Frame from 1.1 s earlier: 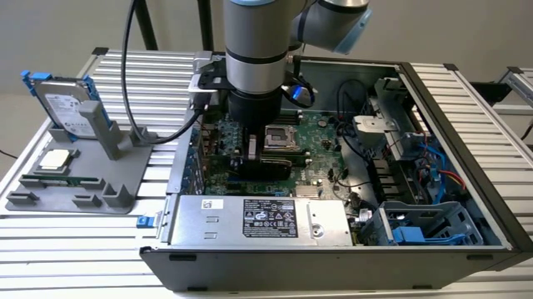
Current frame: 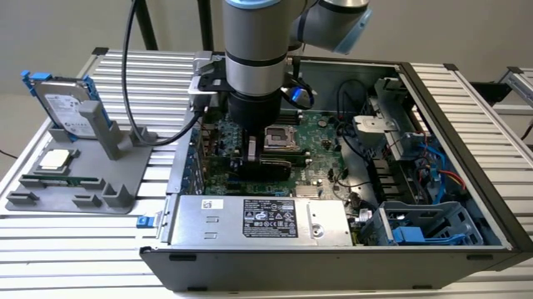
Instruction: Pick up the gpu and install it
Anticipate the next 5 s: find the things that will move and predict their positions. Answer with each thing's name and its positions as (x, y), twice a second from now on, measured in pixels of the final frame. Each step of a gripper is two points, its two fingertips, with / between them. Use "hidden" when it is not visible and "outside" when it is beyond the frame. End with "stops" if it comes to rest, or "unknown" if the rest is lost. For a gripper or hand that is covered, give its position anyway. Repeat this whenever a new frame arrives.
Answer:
gripper: (252, 169)/(252, 169) (252, 169)/(252, 169) (252, 169)/(252, 169) (251, 171)/(251, 171) (251, 172)/(251, 172) (252, 172)/(252, 172) (252, 169)/(252, 174) (253, 150)/(251, 187) (253, 150)/(251, 187) (253, 145)/(251, 182) (254, 138)/(252, 175)

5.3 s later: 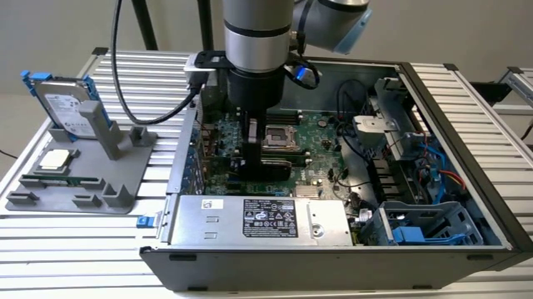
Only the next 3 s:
gripper: (254, 134)/(252, 171) (254, 131)/(252, 168) (253, 153)/(253, 153) stops

